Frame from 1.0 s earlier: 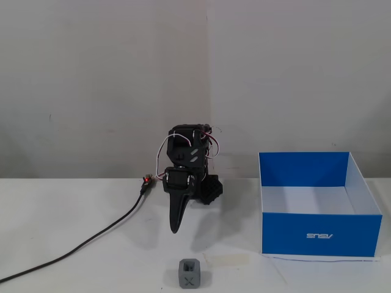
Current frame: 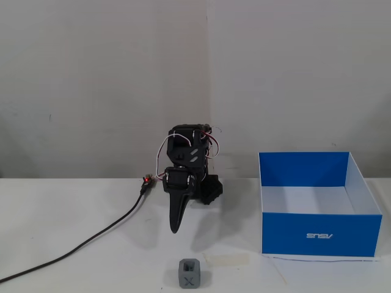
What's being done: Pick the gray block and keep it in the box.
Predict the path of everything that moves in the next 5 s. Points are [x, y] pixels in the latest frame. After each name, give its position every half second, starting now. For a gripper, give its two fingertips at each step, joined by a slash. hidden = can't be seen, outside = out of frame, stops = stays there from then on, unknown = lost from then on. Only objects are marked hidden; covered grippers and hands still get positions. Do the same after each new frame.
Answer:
gray block: [189, 273] [189, 273] [189, 273] [189, 273] [189, 273] [189, 273] [189, 273] [189, 273] [189, 272] [201, 255] [221, 228]
black gripper: [174, 233]/[175, 230] [174, 233]/[175, 230] [187, 233]/[188, 230] [189, 233]/[189, 230] [190, 229]/[191, 227] [192, 239]/[192, 236] [192, 261]/[193, 253] [190, 275]/[192, 262] [187, 278]/[190, 264] [200, 261]/[201, 249] [221, 233]/[218, 222]

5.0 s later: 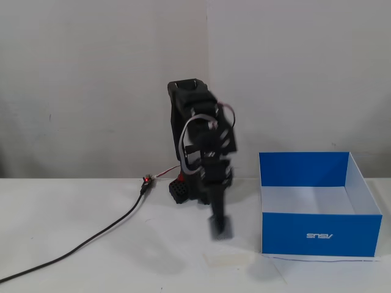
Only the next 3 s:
gray block: [221, 228] [285, 173] [283, 194] [280, 191] stops
black gripper: [221, 233]/[218, 222] [295, 174]/[276, 173] [301, 168]/[277, 173] [223, 207]/[221, 204] [164, 216]/[166, 214] [170, 225]/[171, 223] [171, 231]/[173, 229]

